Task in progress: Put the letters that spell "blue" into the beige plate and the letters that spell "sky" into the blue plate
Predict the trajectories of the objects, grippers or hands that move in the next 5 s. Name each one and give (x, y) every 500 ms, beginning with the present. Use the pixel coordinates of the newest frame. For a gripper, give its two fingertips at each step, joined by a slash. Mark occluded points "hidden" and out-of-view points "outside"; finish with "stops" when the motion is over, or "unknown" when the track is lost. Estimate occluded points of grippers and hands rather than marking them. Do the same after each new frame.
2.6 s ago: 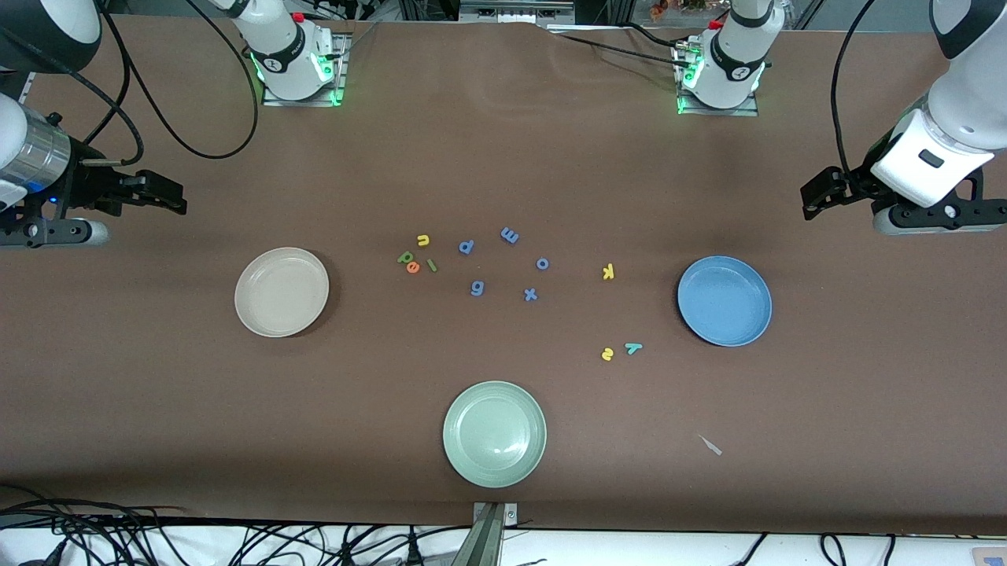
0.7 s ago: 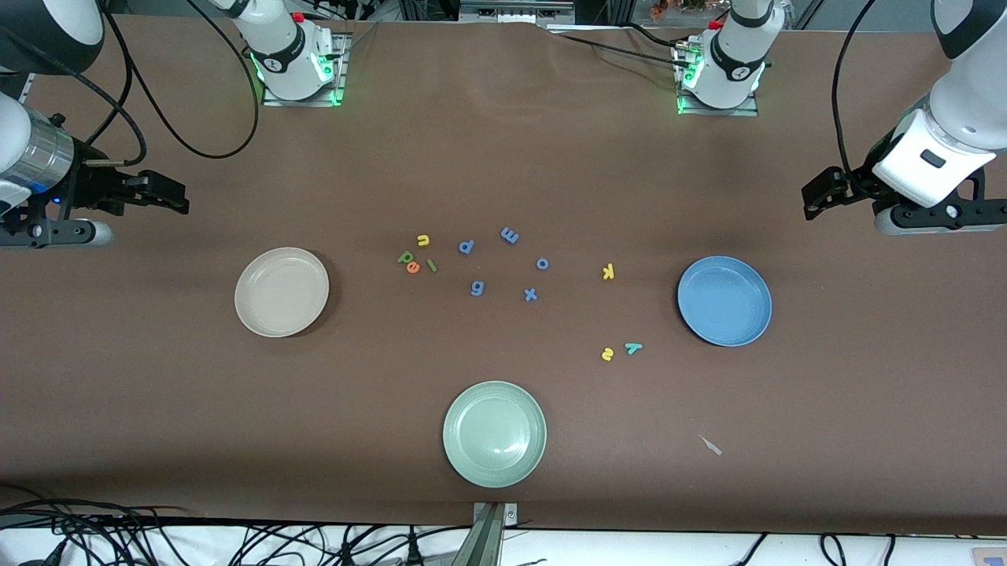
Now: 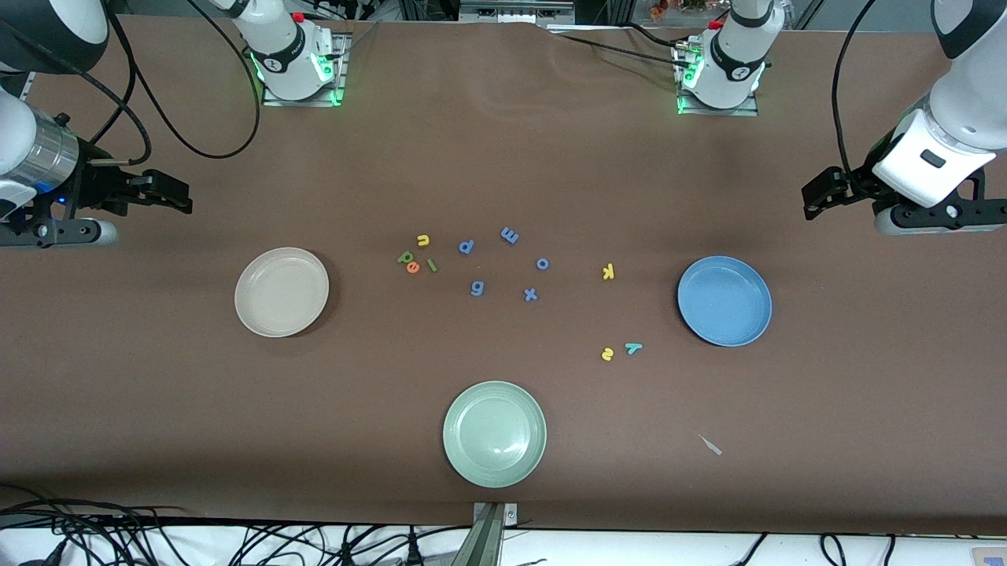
robot's left gripper: (808, 213)/(871, 211) (808, 213)/(871, 211) (808, 213)/(871, 211) (808, 213)/(871, 211) (789, 217)/(850, 216) (736, 247)/(789, 260) (641, 313)/(685, 332) (625, 328)/(663, 352) (618, 329)/(652, 354) (611, 333)/(643, 358) (615, 337)/(638, 356)
robot's right gripper: (130, 210)/(188, 208) (132, 210)/(191, 208) (137, 211)/(195, 208) (205, 229)/(258, 229) (308, 233)/(354, 234) (393, 224)/(434, 225) (403, 235)/(442, 234) (408, 238)/(442, 237) (411, 240)/(439, 239) (418, 242)/(430, 242) (377, 249)/(389, 248)

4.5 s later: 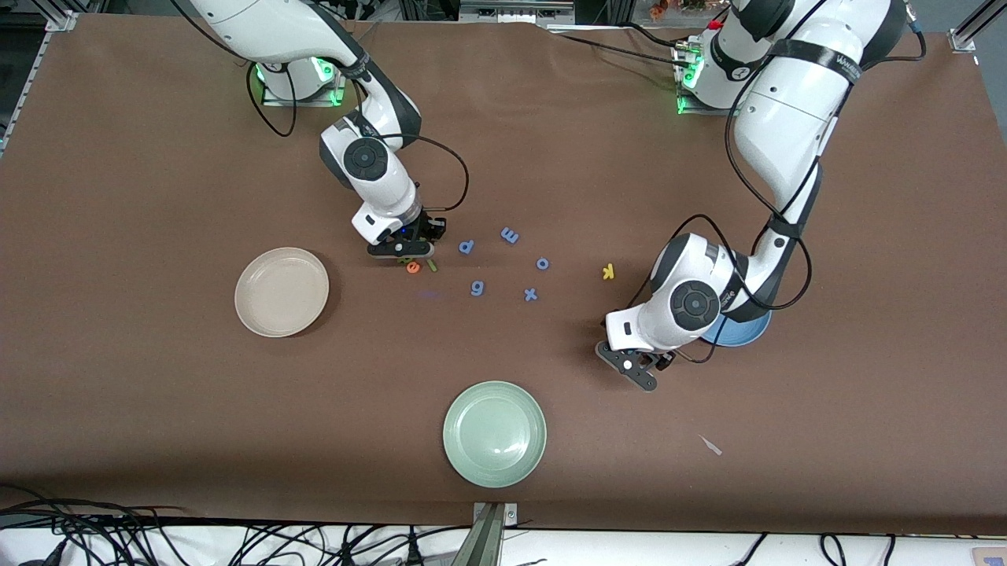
yellow letter u: (423, 241) hidden hidden hidden (283, 272) (283, 272) (283, 272) (283, 272) hidden hidden hidden
robot's left gripper: (611, 333)/(643, 358) (615, 338)/(638, 355) (626, 339)/(636, 347) (684, 315)/(694, 322) (690, 301)/(717, 317) (630, 305)/(672, 322) (605, 337)/(647, 350) (595, 344)/(635, 359) (599, 348)/(619, 356) (607, 358)/(617, 361) (651, 337)/(661, 340)
robot's right gripper: (418, 242)/(430, 242) (375, 249)/(387, 249) (287, 269)/(302, 266) (314, 258)/(349, 253) (378, 248)/(412, 245) (387, 256)/(424, 249) (393, 263)/(427, 251) (397, 265)/(418, 257) (389, 266)/(404, 261) (312, 281)/(328, 273) (314, 279)/(346, 264)

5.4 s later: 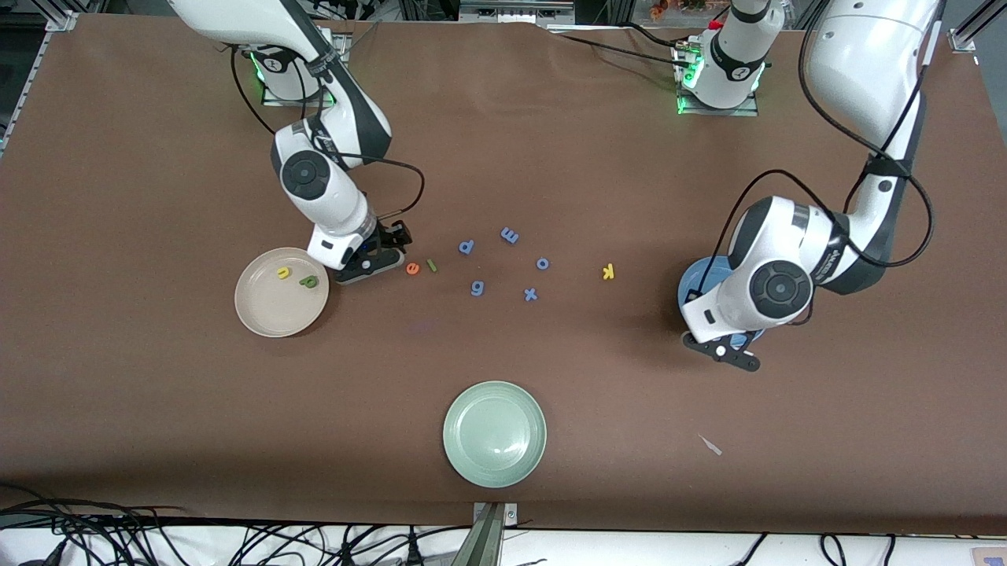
orange letter e: (412, 267) hidden hidden hidden hidden hidden (290, 299) (290, 299) (290, 299) (290, 299) hidden
yellow letter k: (607, 272) (607, 272) (607, 272) (607, 272) hidden hidden hidden hidden hidden (705, 299) (705, 299)
robot's left gripper: (705, 310)/(719, 316) (693, 286)/(737, 303) (650, 279)/(693, 293) (615, 275)/(656, 282) (591, 267)/(626, 269) (602, 269)/(613, 269) (617, 272)/(627, 272) (690, 283)/(701, 285) (692, 284)/(733, 291) (730, 285)/(788, 289) (768, 256)/(832, 256)
robot's right gripper: (367, 263)/(401, 251) (389, 273)/(421, 260) (403, 273)/(423, 264) (390, 277)/(402, 271) (299, 289)/(311, 281) (293, 290)/(324, 271) (388, 270)/(420, 257) (412, 273)/(441, 262) (422, 272)/(436, 267) (413, 274)/(416, 272) (308, 287)/(313, 284)

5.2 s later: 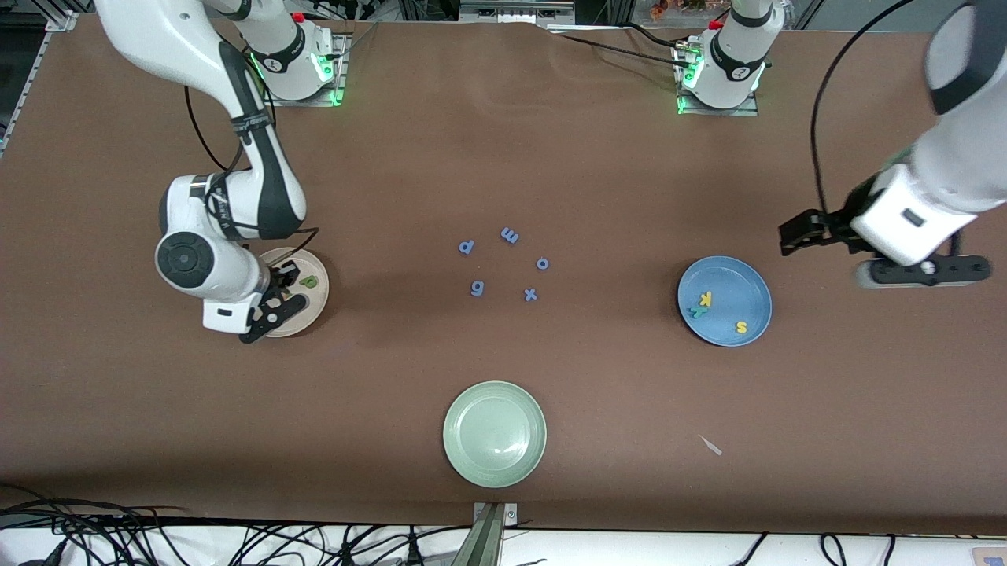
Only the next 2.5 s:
robot's left gripper: (784, 248)/(846, 246) (797, 231)/(856, 227) (826, 218)/(887, 213) (826, 206)/(888, 201) stops
robot's right gripper: (278, 294)/(284, 289) (267, 292)/(298, 276) (210, 253)/(261, 241) (148, 185)/(210, 175) (121, 160)/(183, 153) (123, 155)/(185, 147)

